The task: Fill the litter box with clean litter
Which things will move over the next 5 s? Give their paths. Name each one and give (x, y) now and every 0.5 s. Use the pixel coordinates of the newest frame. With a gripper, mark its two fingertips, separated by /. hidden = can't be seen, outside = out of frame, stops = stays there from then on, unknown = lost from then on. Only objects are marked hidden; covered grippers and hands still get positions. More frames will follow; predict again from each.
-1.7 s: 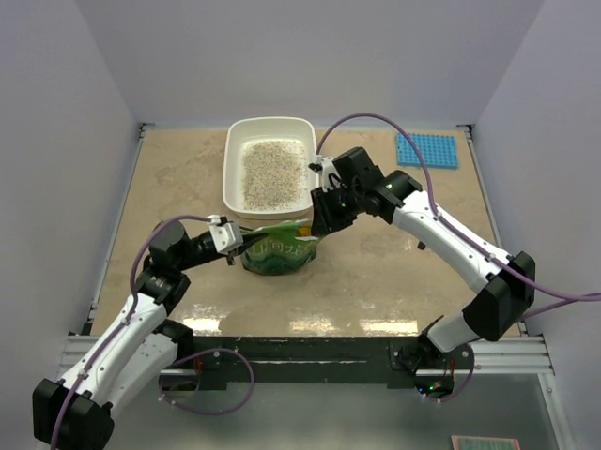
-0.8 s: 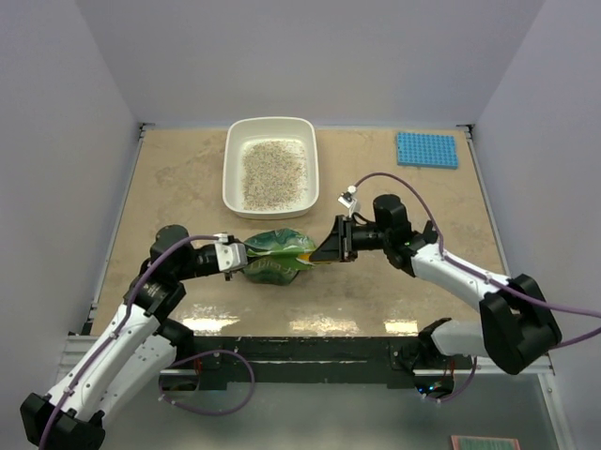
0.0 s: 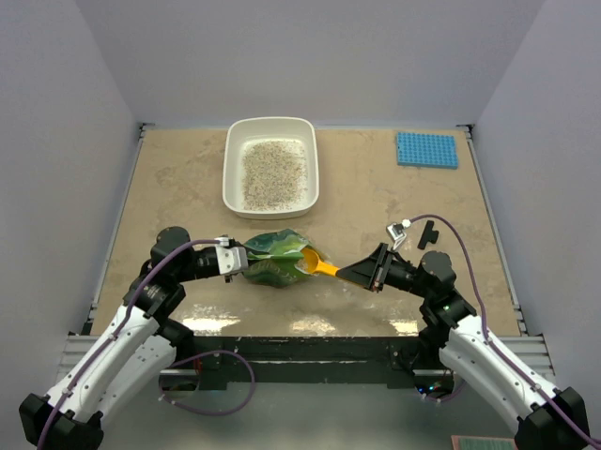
white litter box: (270, 168) (270, 168) (270, 168) (270, 168) (270, 168) (270, 168) (270, 168) (270, 168) (270, 168) (272, 168) (292, 168)
yellow scoop: (328, 268) (335, 269) (343, 270) (349, 270) (355, 270) (357, 268) (359, 255) (349, 223) (316, 185) (305, 189) (330, 187)
robot's left gripper: (268, 254)/(268, 254) (281, 253)/(281, 253) (287, 254)/(287, 254) (285, 250)/(285, 250) (284, 246)/(284, 246) (282, 246)/(282, 247) (278, 240)/(278, 240) (275, 239)/(275, 239) (274, 243)/(274, 243) stops
robot's right gripper: (336, 274)/(337, 275) (346, 279)/(347, 280) (357, 281)/(358, 283) (366, 282)/(368, 284) (375, 283)/(376, 286) (377, 282)/(378, 285) (381, 271)/(382, 274) (370, 231)/(372, 235) (327, 194)/(330, 198) (308, 188)/(312, 191) (333, 193)/(338, 195)

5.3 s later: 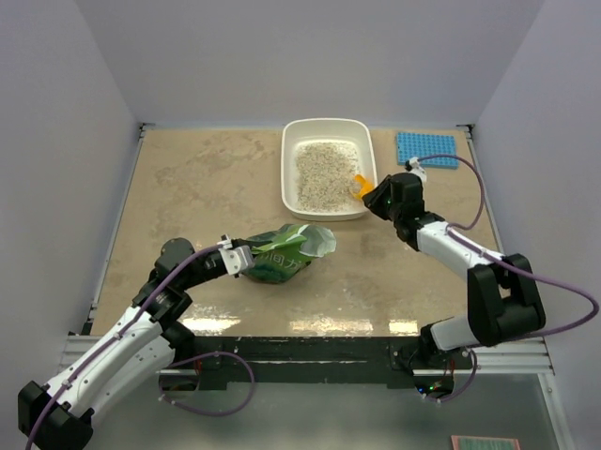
white litter box: (329, 169) (341, 173) (350, 176) stops
green litter bag: (287, 252) (287, 252) (287, 252) (285, 250) (282, 250) (280, 251) (284, 254) (287, 258) (281, 261) stops
yellow scoop: (365, 189) (372, 188) (378, 185) (378, 173) (367, 206) (353, 240) (334, 246) (315, 252) (306, 261) (301, 270) (307, 279)
robot's left gripper: (271, 242)/(271, 242) (270, 242)/(270, 242) (270, 242)/(270, 242) (267, 236)/(267, 237) (268, 233)/(269, 234) (269, 234)/(269, 235) (274, 241)/(274, 241) (283, 259)/(283, 259) (284, 262)/(284, 262) (284, 270)/(284, 271) (284, 271)/(284, 271)
robot's right gripper: (366, 198)/(371, 201) (387, 207)/(394, 209) (378, 206)/(385, 205) (377, 188)/(386, 187) (382, 213)/(389, 210) (371, 246)/(377, 244) (346, 241)/(352, 239) (326, 246)/(332, 245) (305, 264)/(309, 263) (301, 276)/(303, 276) (313, 284)/(314, 284)

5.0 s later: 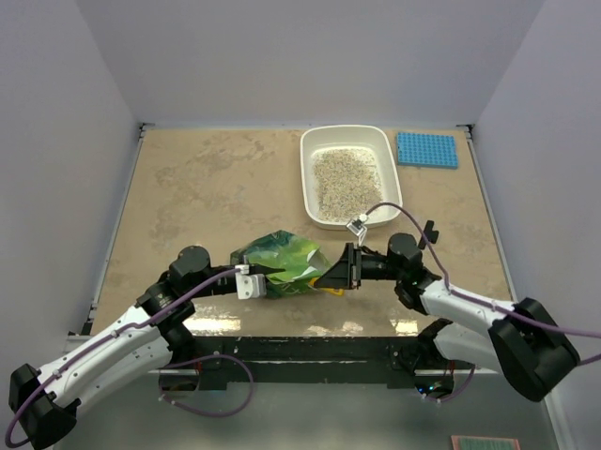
yellow scoop: (308, 280) (327, 285) (337, 279) (342, 266) (347, 253) (352, 231) (354, 197) (372, 180) (366, 178) (368, 164) (362, 212)
robot's left gripper: (284, 271)/(284, 271) (284, 269)/(284, 270) (284, 269)/(284, 270) (282, 263)/(282, 263) (277, 252)/(277, 253) (275, 248)/(275, 248) stops
robot's right gripper: (315, 285)/(315, 285) (337, 298)/(337, 298) (346, 294)/(347, 296) (354, 295)/(355, 297) (365, 297)/(366, 299) (363, 255)/(364, 259) (351, 209)/(354, 213) (369, 199)/(375, 202) (363, 202)/(370, 200) (371, 187)/(380, 185) (369, 243)/(376, 239)

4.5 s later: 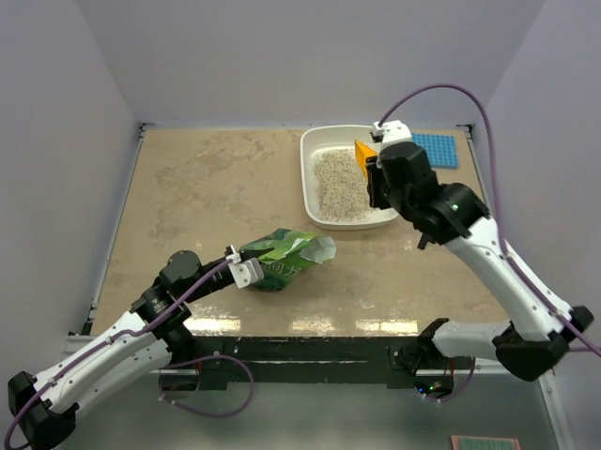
green litter bag: (286, 257) (286, 257) (285, 258) (284, 260) (283, 261) (283, 262) (283, 262) (283, 263) (276, 266) stops
yellow scoop: (368, 162) (361, 216) (354, 252) (344, 250) (334, 248) (331, 246) (329, 245) (315, 248) (301, 258) (298, 267) (312, 271)
robot's left gripper: (273, 249)/(273, 249) (273, 249)/(273, 249) (272, 249)/(272, 249) (273, 253)/(273, 253) (276, 258)/(276, 258) (276, 258)/(276, 258) (276, 258)/(277, 258) (279, 263)/(279, 264) (279, 264)/(279, 265) (280, 270)/(280, 271) (284, 274)/(284, 274)
robot's right gripper: (371, 188)/(379, 185) (371, 246)/(377, 243) (372, 271)/(378, 268) (358, 272)/(364, 270) (338, 259)/(344, 257) (338, 245)/(345, 245) (337, 239)/(343, 239) (324, 242)/(330, 239) (303, 260)/(307, 259) (303, 267)/(306, 267) (319, 270)/(321, 271)

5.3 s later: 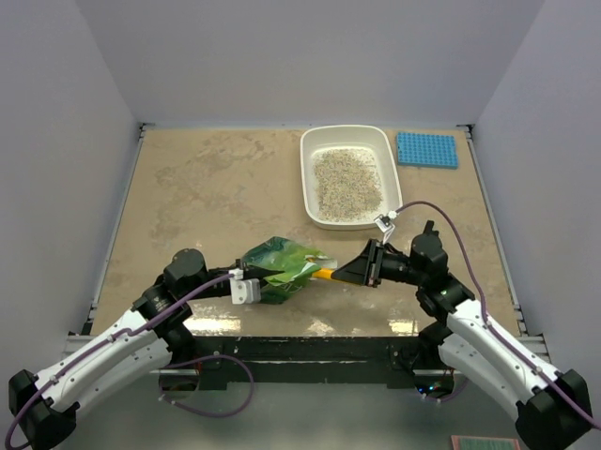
yellow scoop: (324, 274) (334, 276) (343, 280) (349, 277) (354, 265) (360, 238) (365, 203) (360, 193) (369, 171) (365, 184) (351, 225)
robot's left gripper: (284, 273)/(284, 273) (284, 272)/(284, 272) (283, 270)/(283, 271) (280, 266)/(280, 266) (275, 260)/(275, 261) (270, 251)/(270, 251) stops
robot's right gripper: (332, 274)/(334, 275) (346, 281)/(347, 282) (356, 287)/(357, 289) (368, 290)/(370, 292) (375, 285)/(376, 288) (380, 250)/(381, 254) (373, 212)/(375, 217) (355, 198)/(361, 200) (366, 187)/(373, 186) (371, 185)/(379, 183) (369, 238)/(375, 235)

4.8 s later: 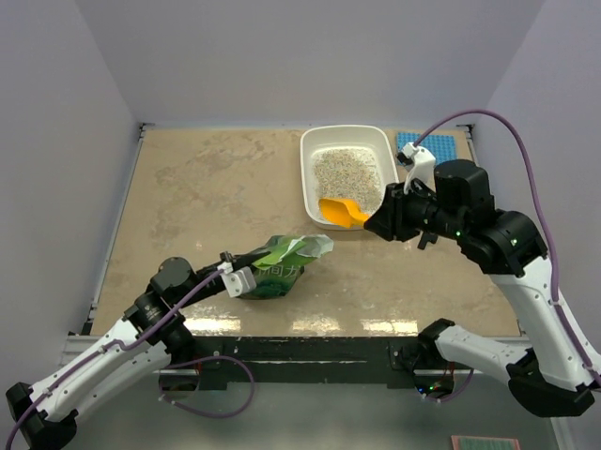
green litter bag: (282, 264) (280, 265) (279, 268) (281, 273) (280, 274) (269, 278) (268, 282) (273, 279) (278, 276) (279, 275) (286, 277)
yellow scoop: (351, 216) (349, 245) (334, 252) (320, 261) (308, 267) (293, 274) (296, 290) (312, 294) (324, 289) (333, 281) (342, 283)
robot's left gripper: (270, 252)/(270, 253) (271, 255)/(271, 255) (275, 261)/(276, 262) (282, 275)/(282, 276) (284, 279)/(284, 279) (282, 283)/(282, 283) (284, 291)/(284, 292) (281, 278)/(281, 279) (277, 267)/(277, 267) (275, 262)/(275, 262) (282, 266)/(282, 267)
robot's right gripper: (368, 222)/(374, 220) (367, 250)/(373, 247) (346, 249)/(352, 247) (330, 260)/(335, 259) (304, 267)/(309, 266) (283, 277)/(287, 278) (298, 294)/(300, 295) (320, 297)/(321, 299) (333, 294)/(333, 296) (343, 288)/(344, 291) (352, 287)/(353, 290)

